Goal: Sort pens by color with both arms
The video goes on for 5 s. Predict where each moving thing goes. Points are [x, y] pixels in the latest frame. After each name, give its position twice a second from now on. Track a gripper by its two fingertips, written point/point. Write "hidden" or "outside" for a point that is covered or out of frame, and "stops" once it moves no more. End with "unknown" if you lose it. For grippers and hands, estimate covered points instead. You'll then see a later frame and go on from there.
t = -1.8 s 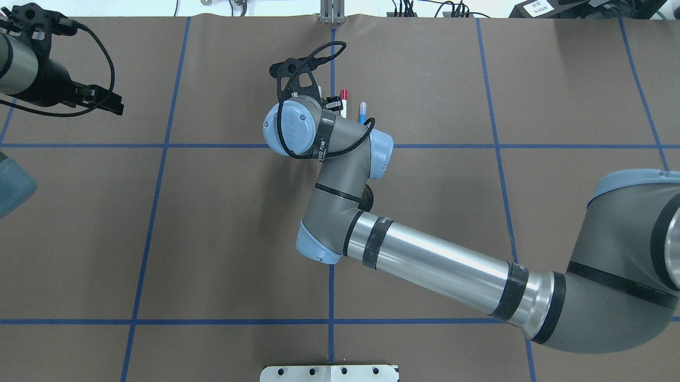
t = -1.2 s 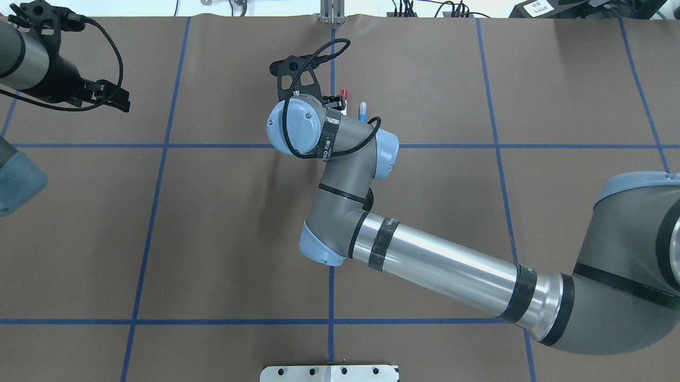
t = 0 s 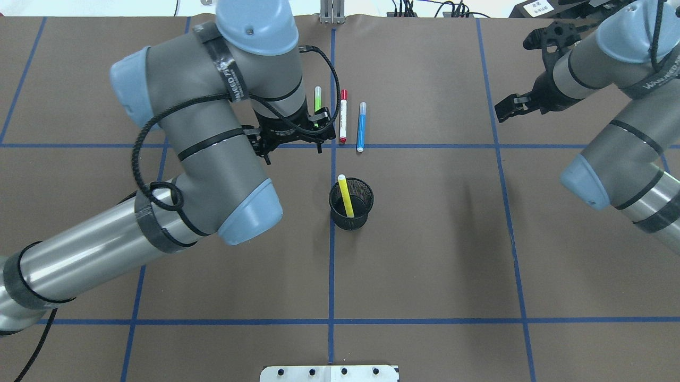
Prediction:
yellow highlighter pen: [345, 196] [345, 196] [345, 196] [345, 196] [345, 196] [345, 196] [350, 196] [350, 178] [330, 134] [290, 80] [277, 72]
robot's left gripper: [269, 158]/[315, 148] [311, 170]/[353, 155] [325, 174]/[361, 155] [330, 176]/[358, 161] [329, 181]/[355, 168] [331, 187]/[354, 176] [340, 185]/[347, 182] [342, 166]/[349, 163] [316, 114]/[325, 109] [270, 63]/[279, 59] [271, 66]/[280, 64]
robot's right gripper: [499, 119]/[538, 111] [533, 130]/[571, 124] [539, 134]/[577, 128] [541, 135]/[579, 129] [541, 135]/[579, 129] [541, 135]/[579, 130] [541, 135]/[579, 129] [540, 134]/[578, 128] [538, 132]/[576, 126] [535, 129]/[573, 123] [534, 127]/[572, 121]

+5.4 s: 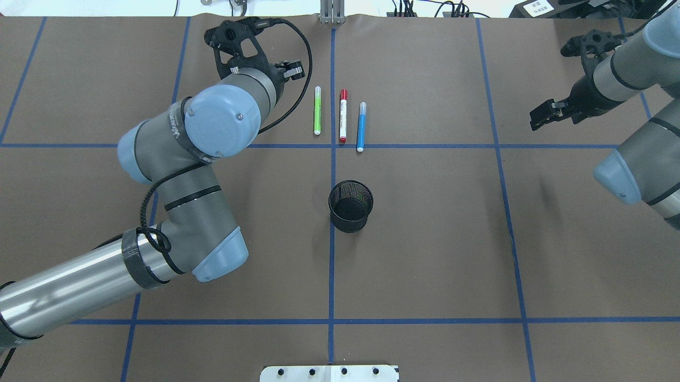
yellow highlighter pen: hidden hidden [284, 95] [291, 103] [299, 110] stops
robot's left gripper: [271, 68]/[279, 66] [271, 76]/[278, 74] [276, 77]/[283, 75] [282, 88]/[289, 86] [279, 92]/[297, 89] [275, 86]/[314, 81] [186, 71]/[231, 79] [59, 83]/[104, 97] outside/[19, 119] outside outside
robot's right gripper: [533, 127]/[571, 120] [533, 126]/[571, 120] [532, 126]/[570, 119] [533, 126]/[571, 119] [533, 126]/[571, 120] [534, 122]/[572, 116] [556, 99]/[596, 95] [597, 89]/[637, 88] [653, 92]/outside [678, 121]/outside outside

